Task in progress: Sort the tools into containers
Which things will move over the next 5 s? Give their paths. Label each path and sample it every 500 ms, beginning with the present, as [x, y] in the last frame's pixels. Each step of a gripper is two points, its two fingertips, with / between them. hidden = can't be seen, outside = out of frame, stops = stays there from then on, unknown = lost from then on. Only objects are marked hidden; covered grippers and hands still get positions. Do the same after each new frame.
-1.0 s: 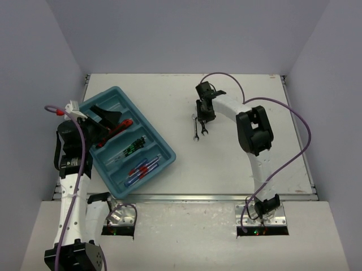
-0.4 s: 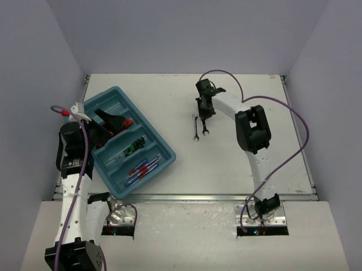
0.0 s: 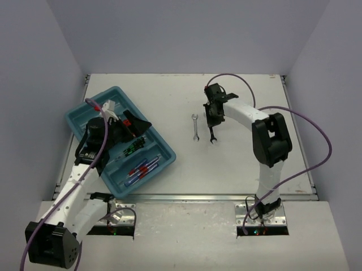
larger silver wrench: [210, 125] [209, 129] [200, 128] [153, 107] [127, 103] [115, 109] [103, 115] stops
robot's left gripper: [136, 128]/[149, 124] [174, 126]/[186, 123] [195, 115]/[200, 113] [185, 110]/[186, 110] [79, 105]/[79, 104] [82, 114]/[82, 114] [90, 113]/[83, 97] [91, 93]/[87, 75] [103, 115]/[113, 105] [119, 128]/[132, 121] [153, 125]/[163, 120]
robot's right gripper: [211, 126]/[211, 126] [210, 126]/[210, 126] [199, 125]/[199, 125] [199, 127]/[217, 123] [215, 134]/[234, 133] [211, 136]/[229, 134] [209, 136]/[226, 135] [198, 128]/[215, 129] [194, 128]/[198, 128] [197, 132]/[197, 132] [201, 134]/[201, 134]

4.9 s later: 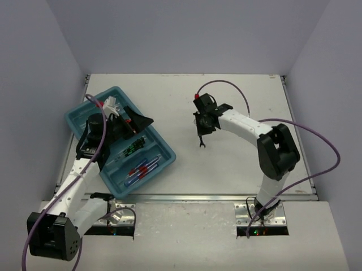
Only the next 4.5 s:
smaller silver wrench: [199, 133] [197, 132] [194, 131] [188, 127] [126, 106] [107, 111] [108, 113] stops
robot's left gripper: [141, 126]/[153, 121] [178, 130]/[188, 126] [194, 121]/[195, 120] [192, 118]/[192, 118] [99, 102]/[99, 102] [83, 115]/[83, 114] [88, 111]/[83, 93] [109, 100]/[125, 89] [89, 130]/[112, 126] [87, 135]/[109, 131]
robot's right gripper: [200, 134]/[200, 134] [199, 133]/[199, 133] [192, 133]/[192, 133] [190, 133]/[204, 129] [203, 144]/[221, 140] [200, 149]/[217, 144] [198, 150]/[215, 145] [215, 137]/[236, 134] [245, 140]/[268, 139] [248, 146]/[272, 144]

